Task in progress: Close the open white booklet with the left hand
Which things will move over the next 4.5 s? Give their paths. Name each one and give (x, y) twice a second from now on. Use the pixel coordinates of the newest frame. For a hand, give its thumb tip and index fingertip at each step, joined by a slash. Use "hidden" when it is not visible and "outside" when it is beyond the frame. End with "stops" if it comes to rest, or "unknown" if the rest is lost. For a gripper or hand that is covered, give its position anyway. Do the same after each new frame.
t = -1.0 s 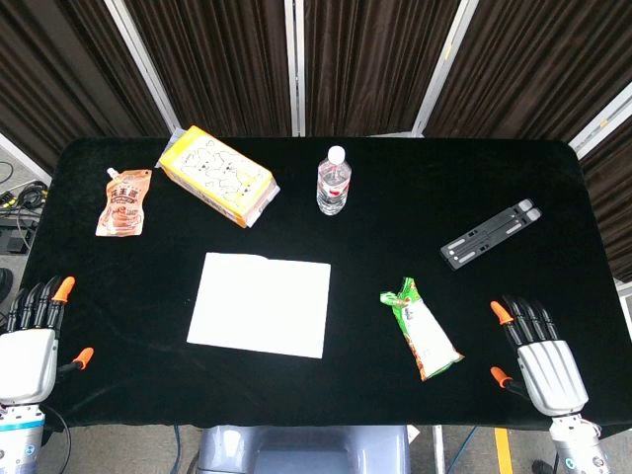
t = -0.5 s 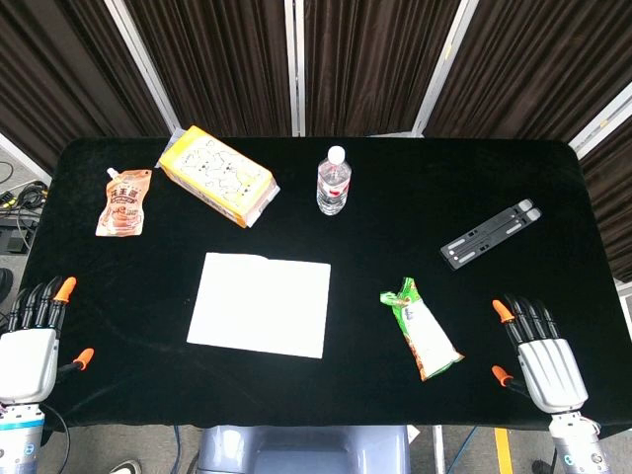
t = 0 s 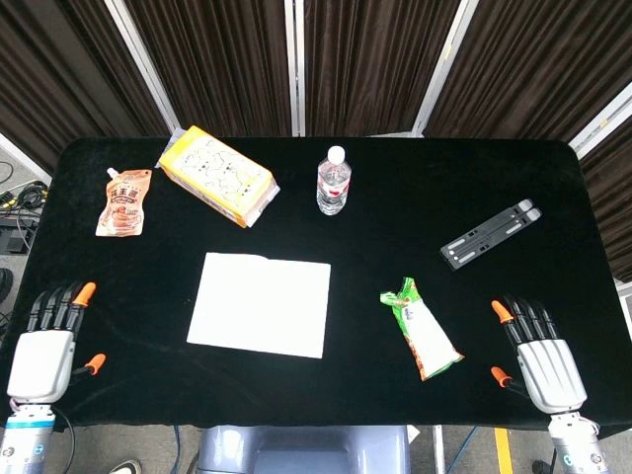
white booklet: (260, 304) (260, 304) (260, 304) (260, 304) (260, 304) (260, 303) (263, 298) (278, 299) (289, 303) (292, 305)
left robot hand: (103, 355)/(93, 283) (153, 356)/(164, 292) (190, 349)/(205, 293) (202, 346)/(219, 294) (207, 343)/(225, 294) (210, 338)/(228, 290) (215, 330)/(233, 282) (235, 323)/(256, 274) (252, 321)/(274, 271) (236, 321)/(257, 269)

